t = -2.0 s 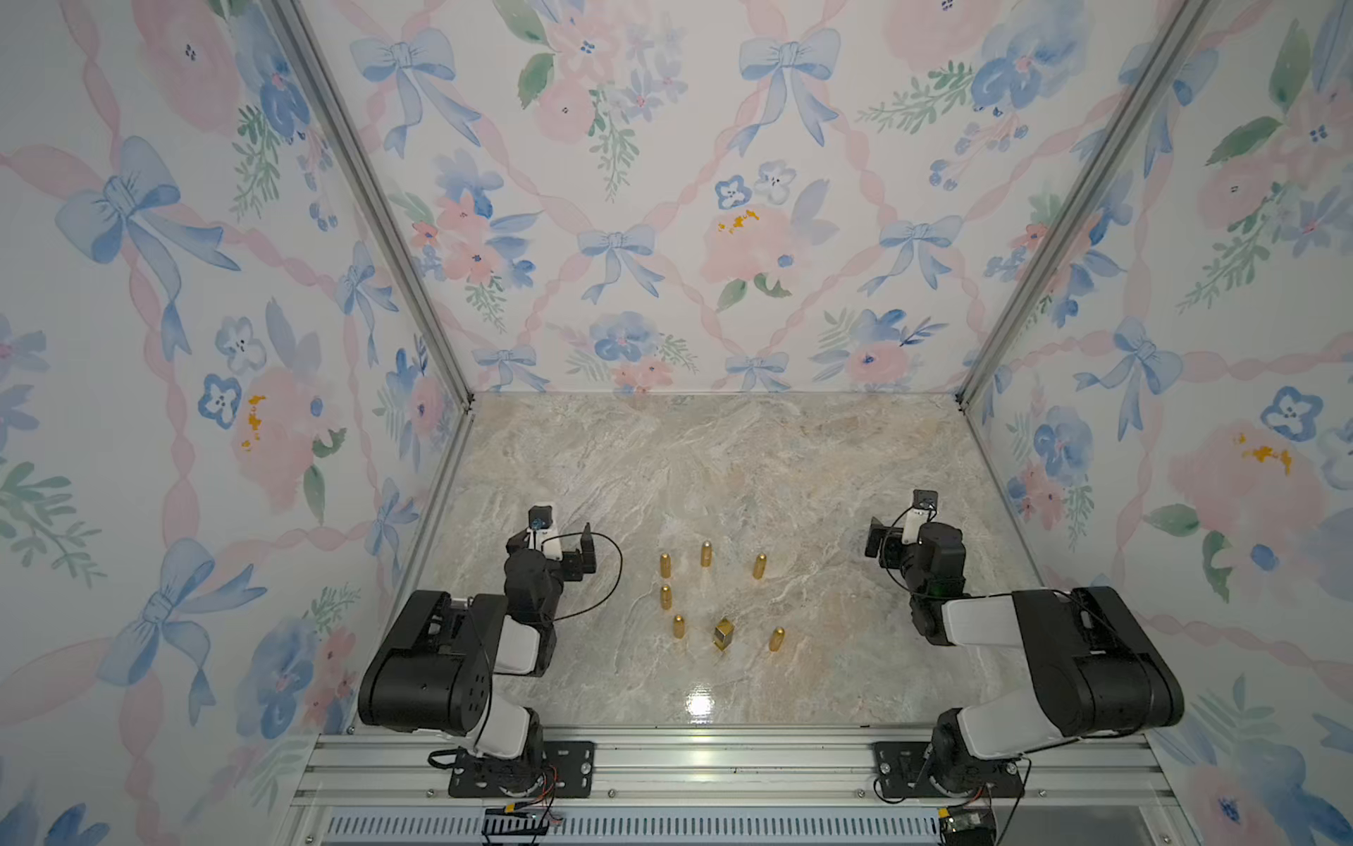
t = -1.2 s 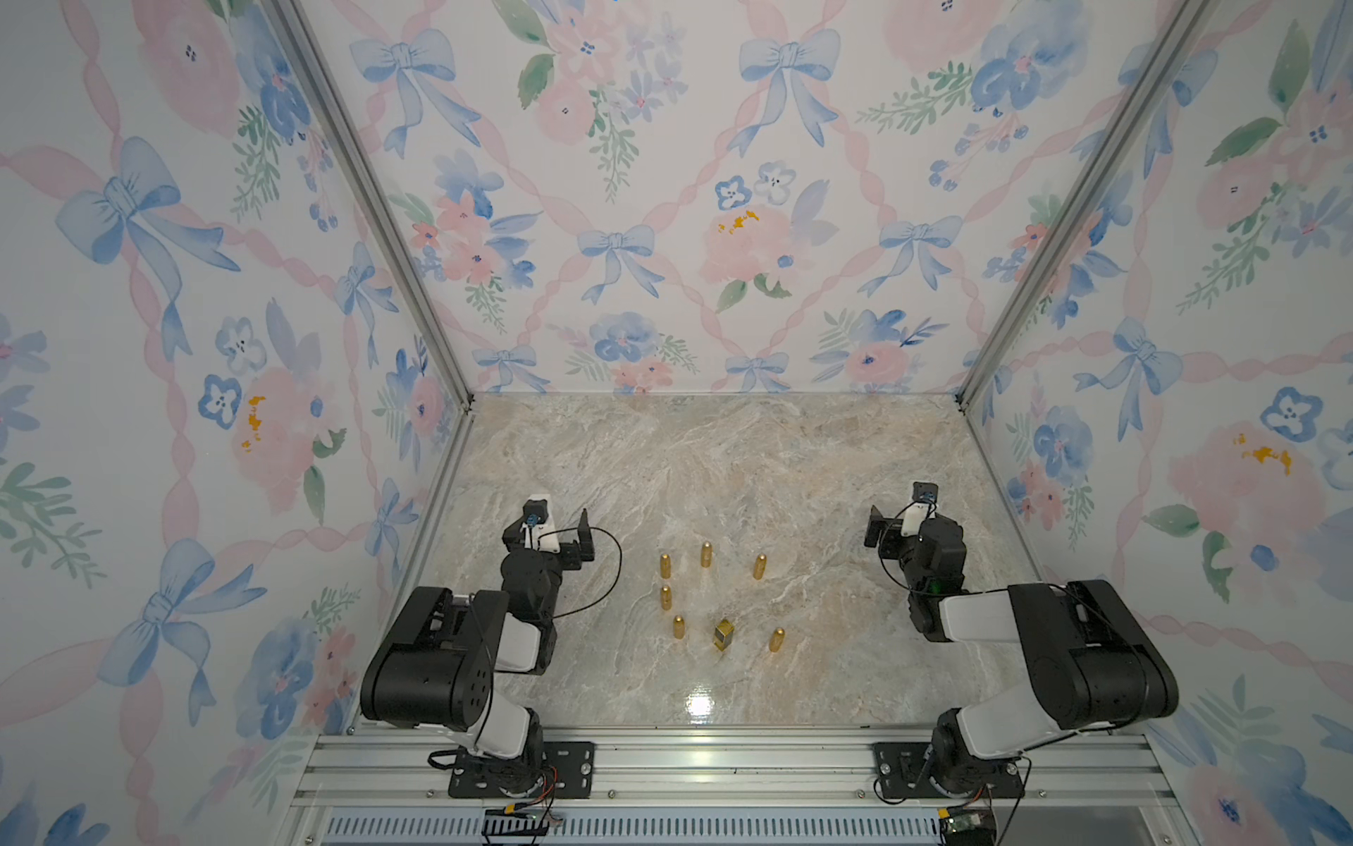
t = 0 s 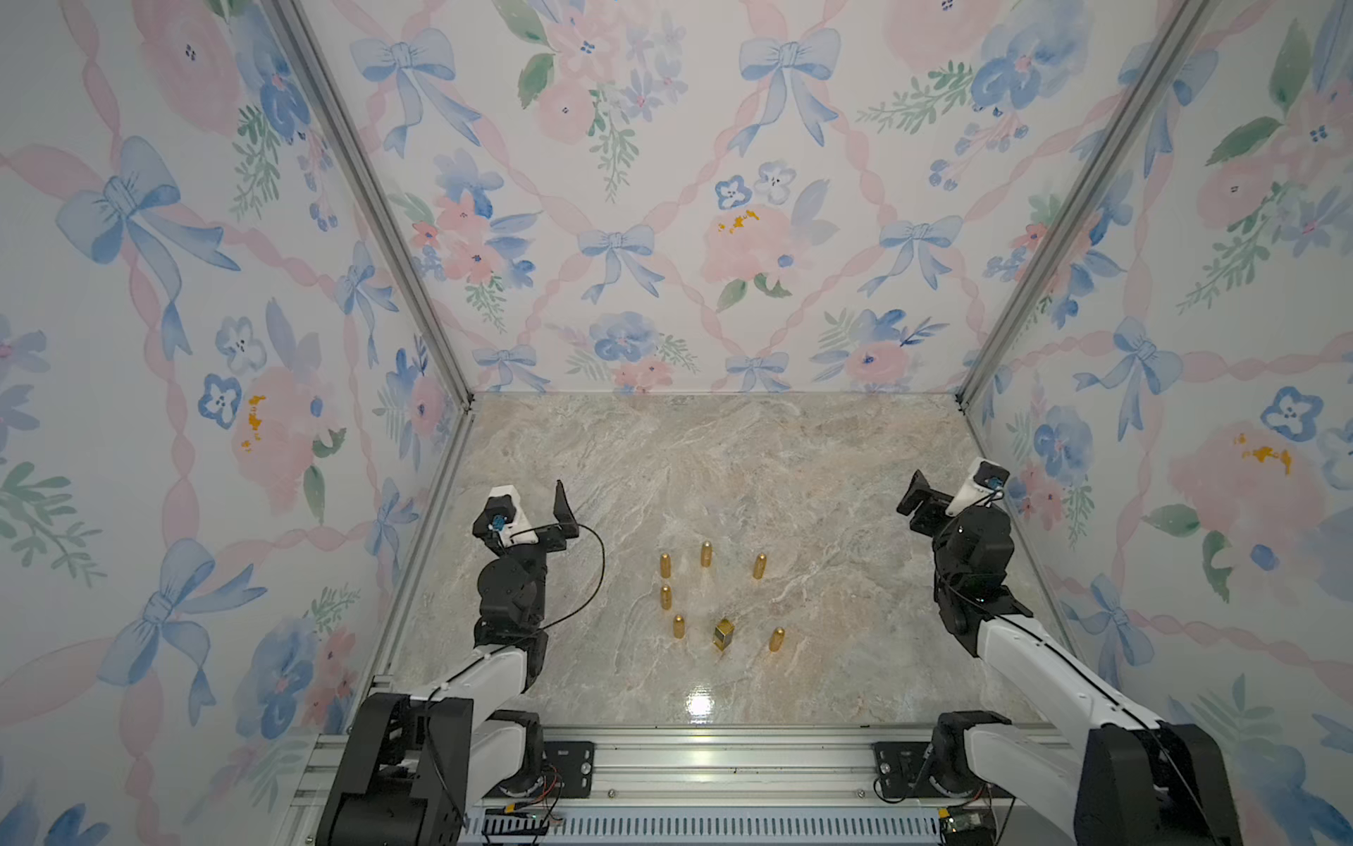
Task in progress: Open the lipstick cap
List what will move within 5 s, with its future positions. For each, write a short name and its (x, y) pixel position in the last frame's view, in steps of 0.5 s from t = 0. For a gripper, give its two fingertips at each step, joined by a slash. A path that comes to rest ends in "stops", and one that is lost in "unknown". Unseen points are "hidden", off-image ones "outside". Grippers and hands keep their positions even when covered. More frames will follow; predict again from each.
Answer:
gold lipstick cap: (761, 560) (761, 560) (761, 560) hidden hidden hidden hidden hidden (789, 537) (781, 535) (778, 533)
gold lipstick body: (759, 567) (759, 567) (759, 567) (759, 567) hidden hidden hidden hidden (780, 544) (773, 542) (767, 542)
robot's left gripper: (503, 491)/(561, 484) (507, 492)/(556, 475) (568, 500)/(618, 493) (628, 526)/(680, 534) (630, 533)/(682, 543) (632, 532)/(684, 542) (632, 531)/(684, 540) (638, 518)/(690, 532) (701, 519)/(737, 555) (760, 544)/(774, 571) (767, 545)/(774, 556)
robot's right gripper: (919, 475)/(973, 494) (922, 498)/(971, 529) (807, 525)/(861, 531) (748, 559)/(792, 561) (743, 571)/(772, 571) (749, 569)/(768, 568) (753, 568)/(764, 568) (761, 562)/(770, 562) (784, 537)/(793, 538) (770, 540)/(777, 541) (766, 541)/(772, 543)

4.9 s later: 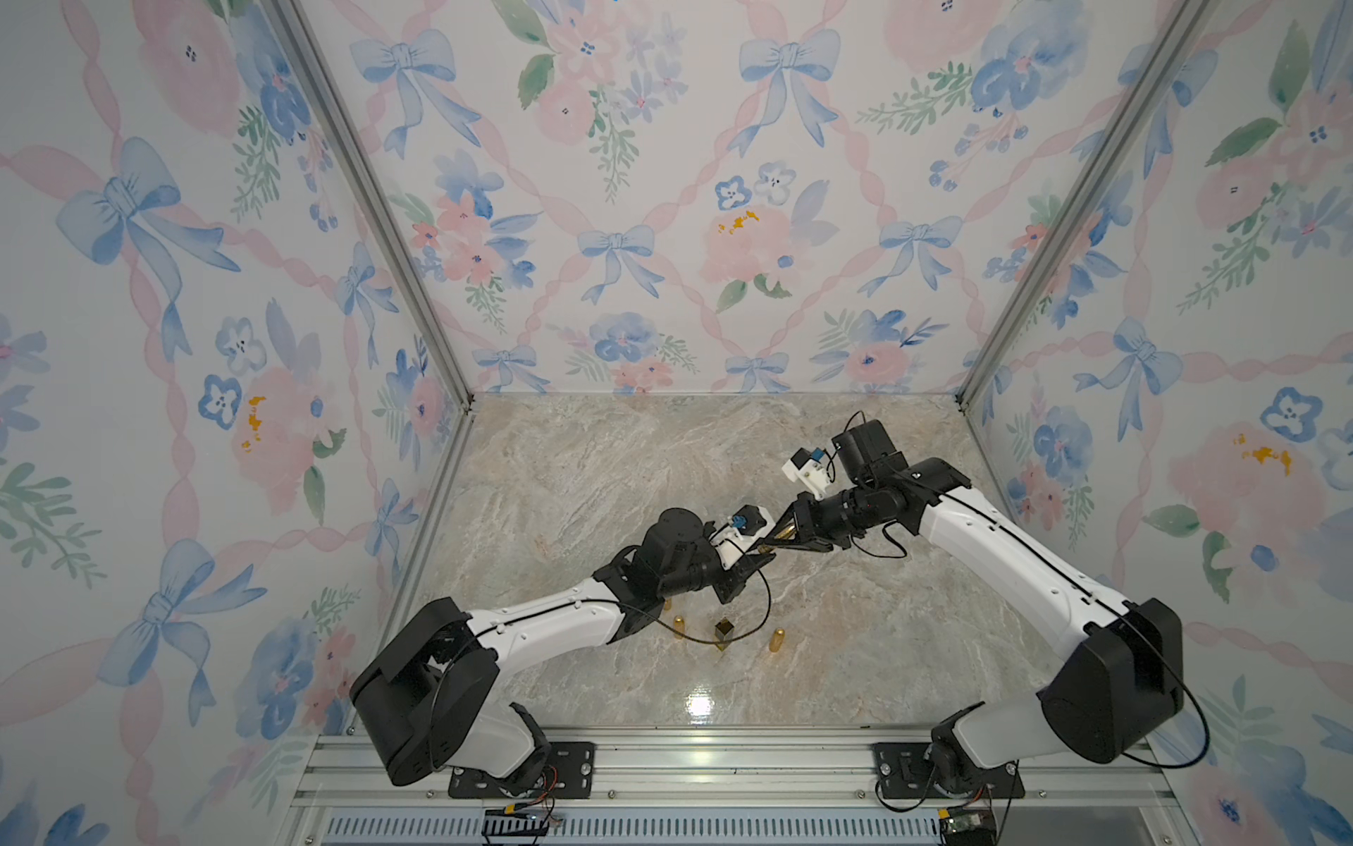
gold lipstick cap: (778, 535) (776, 525) (771, 521) (768, 521) (765, 522) (763, 516) (784, 491) (778, 497) hidden hidden hidden
gold lipstick body: (767, 544) (767, 535) (762, 533) (759, 533) (757, 533) (753, 527) (738, 527) (729, 516) (721, 495) stops
robot's left gripper: (767, 544)/(774, 558) (766, 541)/(772, 551) (756, 536)/(764, 544) (756, 535)/(764, 543) (751, 537)/(759, 545) (747, 530)/(754, 538) (729, 535)/(737, 542) (721, 524)/(729, 530) (713, 503)/(722, 509) stops
robot's right gripper: (766, 541)/(773, 543) (758, 531)/(773, 537) (761, 514)/(775, 519) (761, 515)/(770, 517) (762, 516)/(767, 518) (761, 508)/(766, 510) (777, 486)/(782, 489) (774, 494)/(780, 496) (760, 502)/(768, 503) stops

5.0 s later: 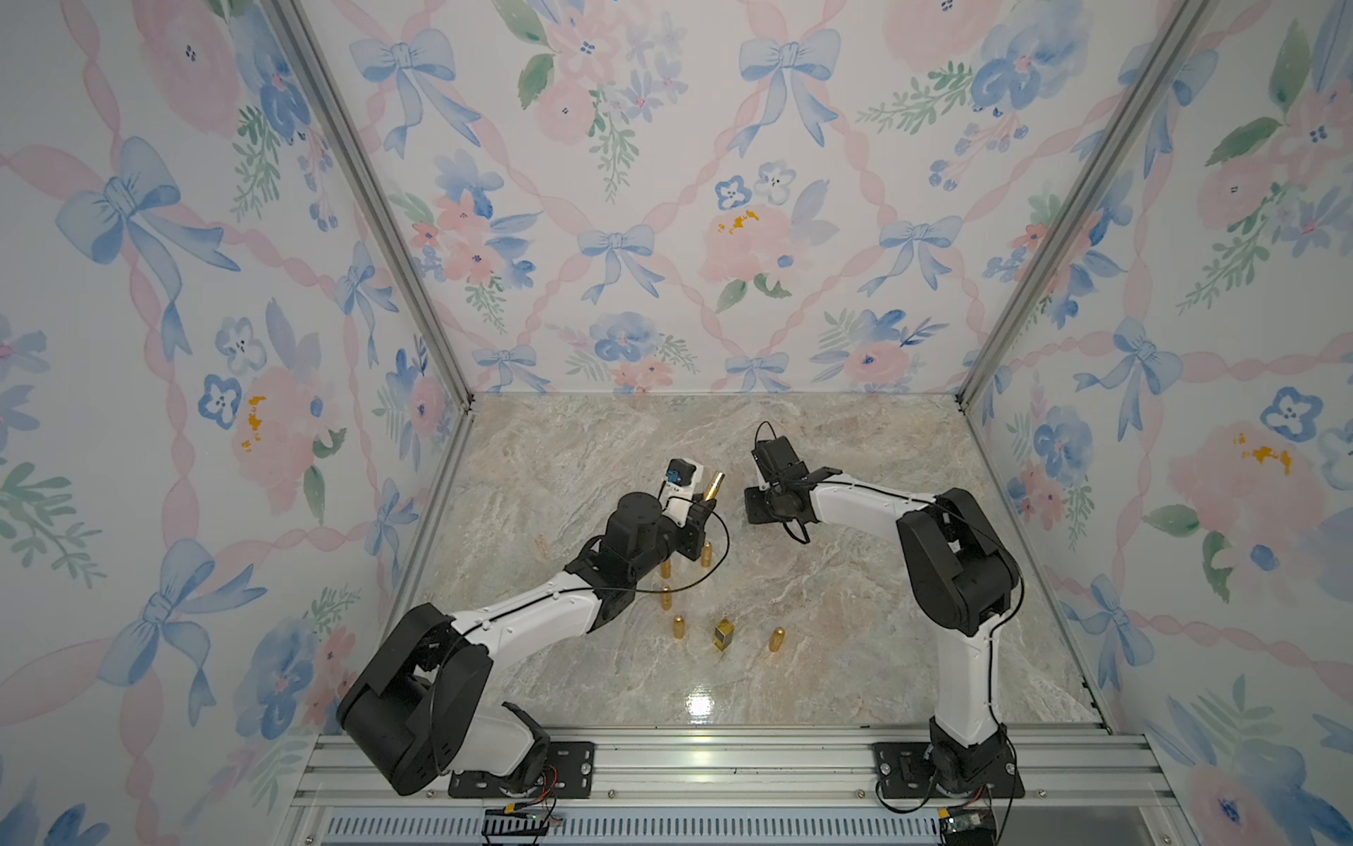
gold lipstick body: (712, 489) (712, 491) (719, 499) (725, 507) (729, 514) (729, 513) (729, 512) (736, 497) (736, 501) hidden hidden
robot's left gripper: (705, 498)/(714, 503) (705, 499)/(714, 504) (708, 499)/(717, 504) (722, 512)/(730, 518) (727, 516)/(735, 523) (728, 516)/(736, 523) (727, 514)/(735, 521) (707, 498)/(735, 520) (664, 500)/(713, 524) stops
robot's right gripper: (752, 508)/(761, 507) (746, 510)/(762, 507) (760, 489)/(790, 488) (746, 491)/(770, 499) (729, 503)/(744, 510) (727, 506)/(735, 510) (728, 505)/(733, 507) (735, 489)/(741, 490) (735, 488)/(743, 488) (729, 498)/(736, 496) (727, 497)/(735, 495)

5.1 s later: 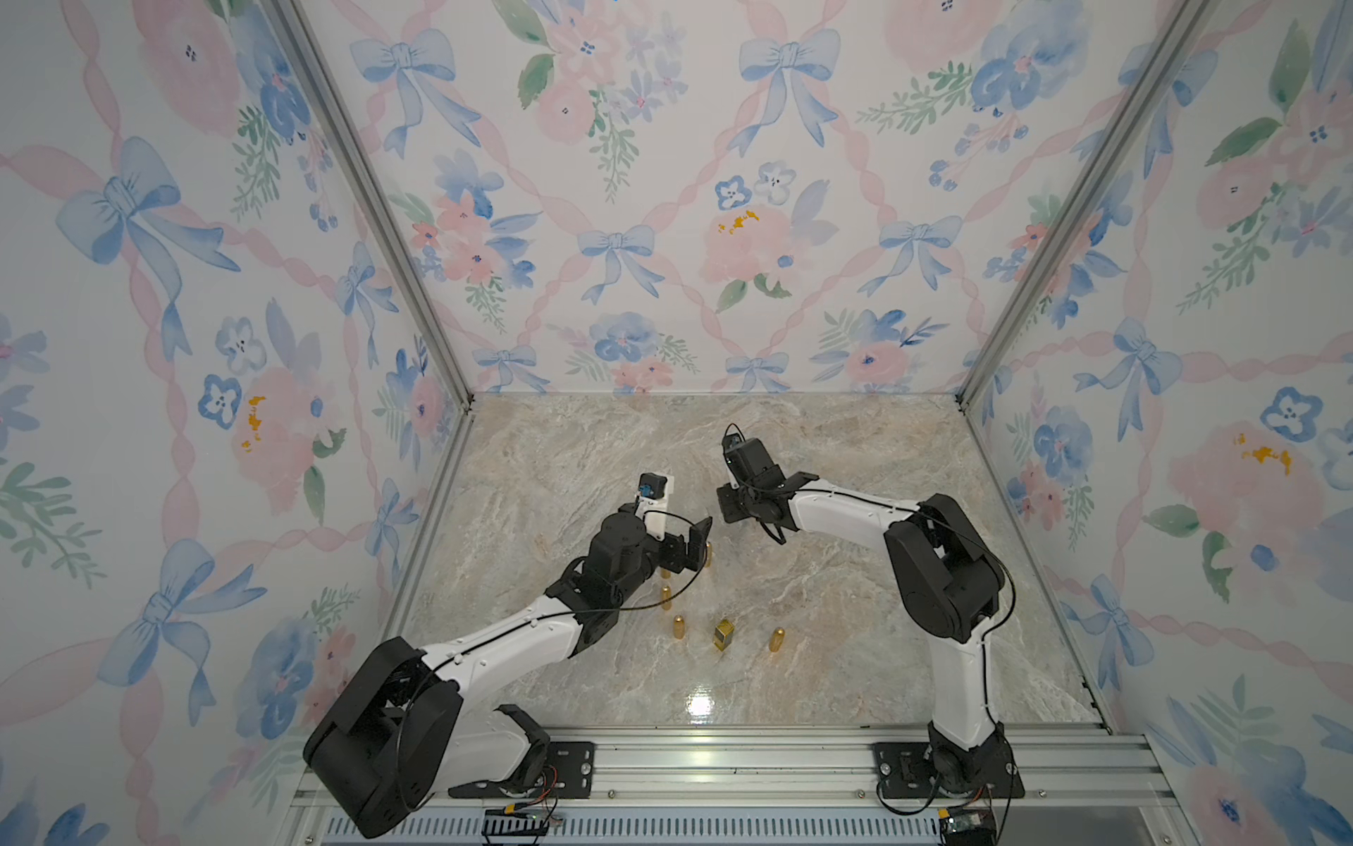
robot's left gripper: (662, 503)/(711, 521) (662, 503)/(711, 520) (662, 503)/(711, 520) (661, 500)/(710, 517) (653, 503)/(703, 520) (643, 511)/(693, 526) (635, 518)/(686, 531) stops
robot's right gripper: (727, 497)/(735, 495) (728, 502)/(736, 499) (726, 504)/(738, 500) (722, 503)/(744, 496) (721, 479)/(753, 473) (702, 521)/(736, 517) (693, 554)/(724, 553) (698, 564)/(719, 562) (697, 558)/(713, 556) (698, 557)/(709, 556) (707, 544)/(716, 543)

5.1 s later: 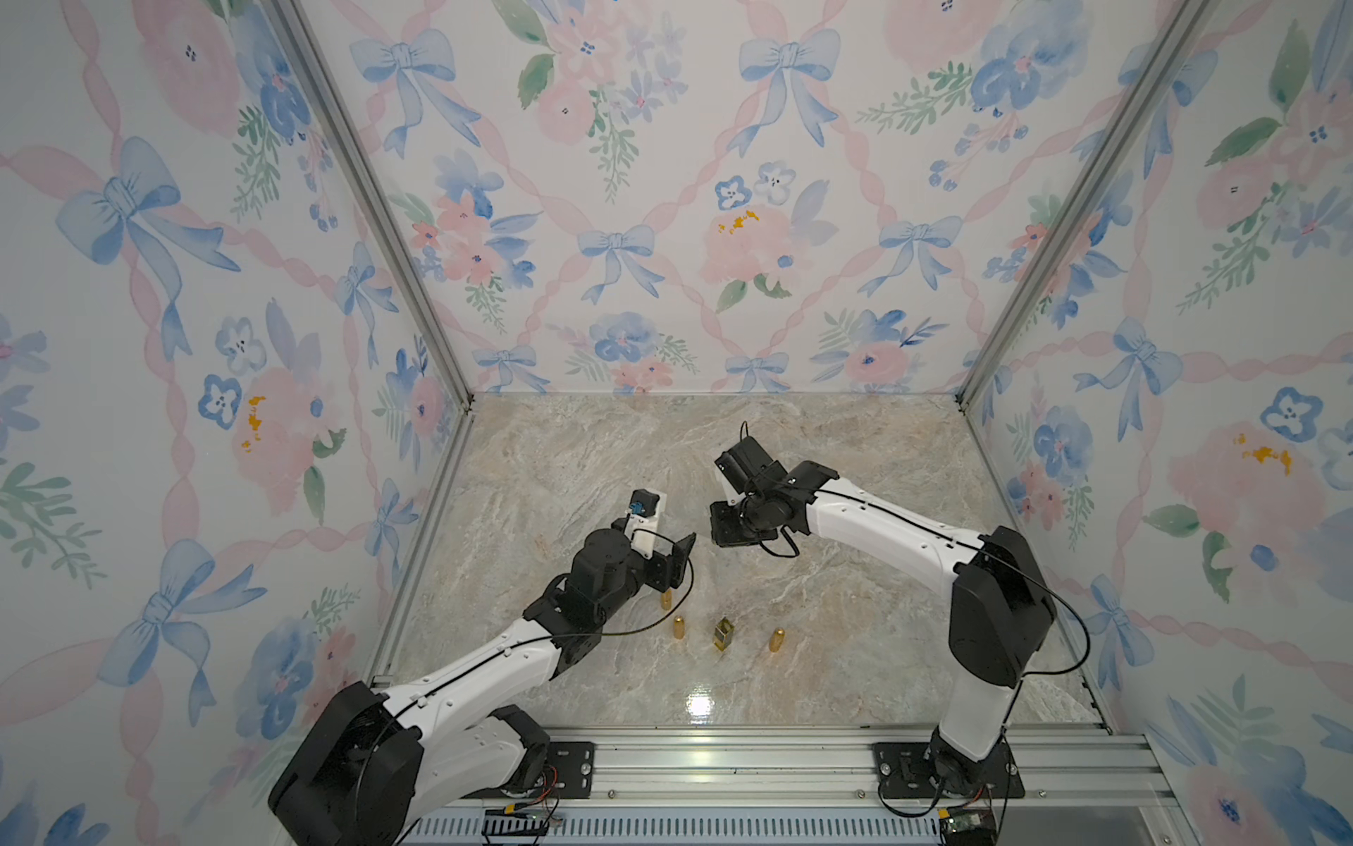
gold lipstick cap: hidden (745, 531) (749, 532) (752, 530) (747, 525) (743, 521) (742, 520) (742, 518) (742, 512) (742, 508) (749, 491)
robot's left gripper: (656, 519)/(695, 537) (712, 539)/(733, 564) (740, 544)/(749, 558) (744, 543)/(750, 552) (735, 541)/(742, 550) (732, 538)/(739, 546) (729, 535)/(737, 543) (729, 532)/(736, 540) (730, 529)/(737, 536) stops
robot's right gripper: (715, 535)/(724, 534) (743, 536)/(753, 536) (738, 541)/(747, 541) (740, 541)/(749, 542) (732, 521)/(752, 523) (733, 516)/(746, 518) (736, 517)/(744, 518) (738, 511)/(744, 512) (740, 506)/(746, 507) stops

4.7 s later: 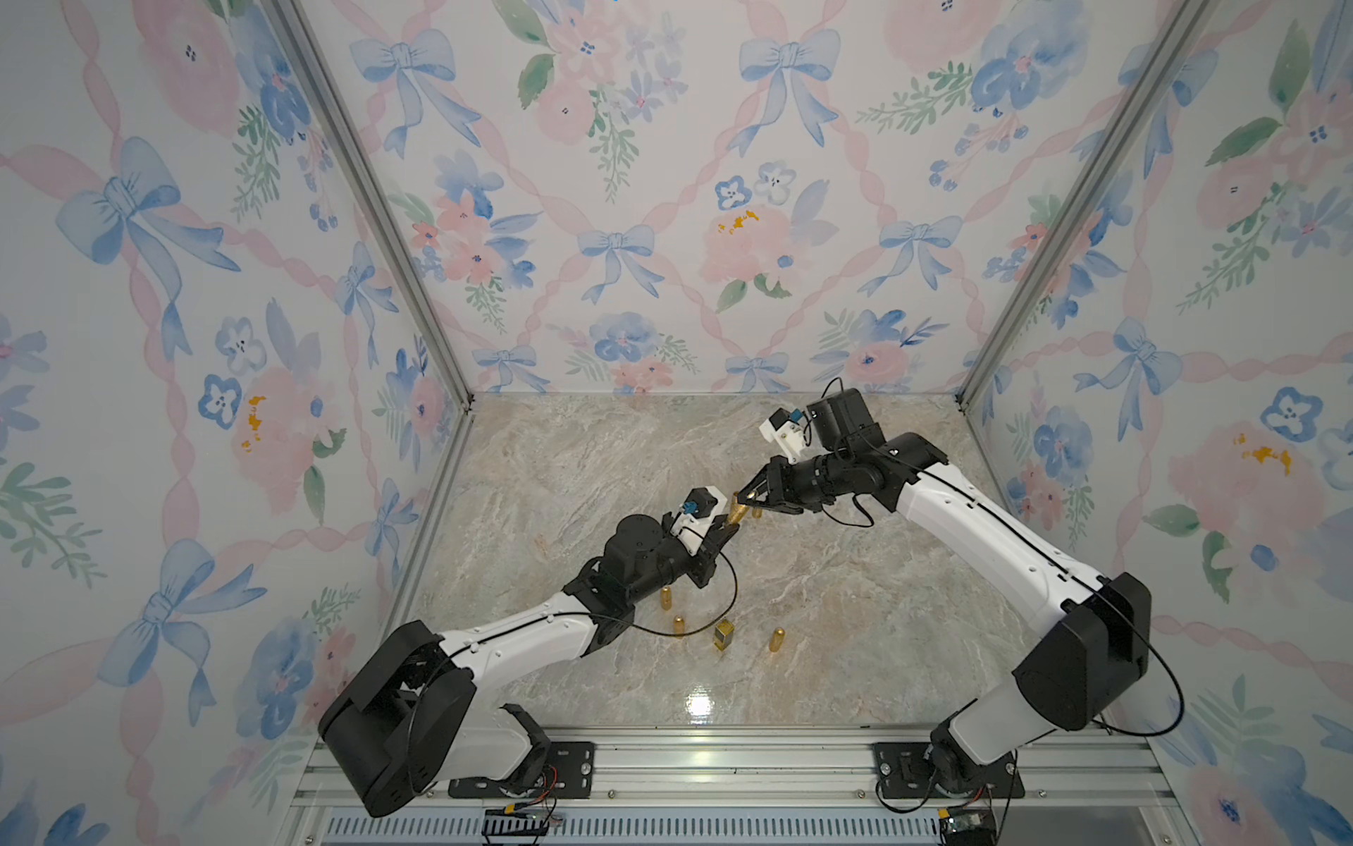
gold lipstick cap: (742, 505) (754, 482) (746, 471) (729, 472) hidden hidden hidden hidden hidden (700, 510) hidden
gold lipstick body: (736, 518) (736, 532) (719, 526) (684, 507) (663, 501) (660, 499) (660, 498) (665, 500) (676, 505) stops
robot's left gripper: (729, 521)/(737, 529) (728, 527)/(735, 535) (712, 529)/(720, 537) (674, 515)/(683, 520) (652, 515)/(662, 518) (653, 511)/(663, 514) (653, 511)/(663, 514) (653, 510)/(663, 513) (668, 516)/(677, 520) (683, 513)/(691, 518) (686, 513)/(694, 519)
robot's right gripper: (741, 497)/(747, 498) (748, 486)/(754, 488) (750, 464)/(756, 465) (706, 480)/(713, 478) (699, 499)/(707, 498) (696, 505)/(704, 504) (696, 505)/(706, 502) (687, 500)/(707, 495) (701, 485)/(728, 482) (688, 497)/(709, 501) (685, 503)/(697, 506)

